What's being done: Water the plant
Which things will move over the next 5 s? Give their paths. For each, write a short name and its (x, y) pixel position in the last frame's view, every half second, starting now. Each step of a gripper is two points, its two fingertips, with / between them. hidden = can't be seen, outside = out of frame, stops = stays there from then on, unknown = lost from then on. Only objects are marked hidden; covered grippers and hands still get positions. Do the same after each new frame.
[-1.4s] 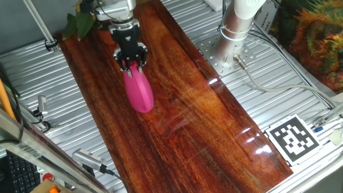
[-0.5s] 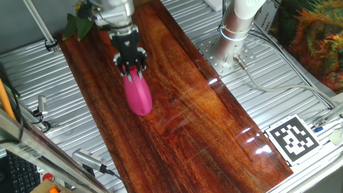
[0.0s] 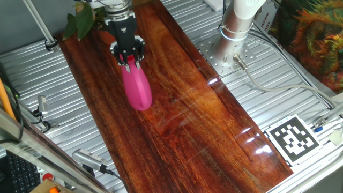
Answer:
pink watering can: (136, 82) (136, 84) (137, 85) (135, 72) (135, 79) (139, 90) (138, 82) (136, 78) (134, 73) stops
black robot gripper: (130, 72)/(139, 69) (130, 74)/(139, 71) (130, 76)/(139, 73) (127, 61)/(136, 57) (129, 70)/(138, 66) (133, 82)/(141, 79) (131, 74)/(139, 70) (129, 68)/(138, 64) (127, 61)/(136, 58) stops

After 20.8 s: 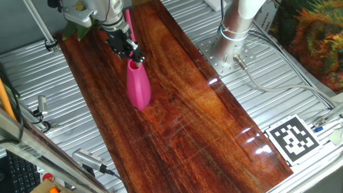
black robot gripper: (123, 60)/(138, 66) (119, 61)/(146, 65) (119, 64)/(148, 65) (121, 68)/(147, 67) (122, 71)/(146, 69) (123, 73)/(146, 71) (122, 71)/(146, 69) (121, 71)/(147, 68) (121, 72)/(149, 68) stops

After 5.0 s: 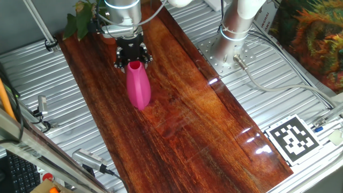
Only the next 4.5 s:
black robot gripper: (124, 73)/(146, 68) (126, 73)/(145, 69) (127, 72)/(144, 69) (126, 72)/(143, 69) (125, 70)/(142, 67) (125, 69)/(142, 66) (125, 69)/(142, 65) (125, 66)/(142, 63) (124, 65)/(142, 62) (124, 68)/(141, 66)

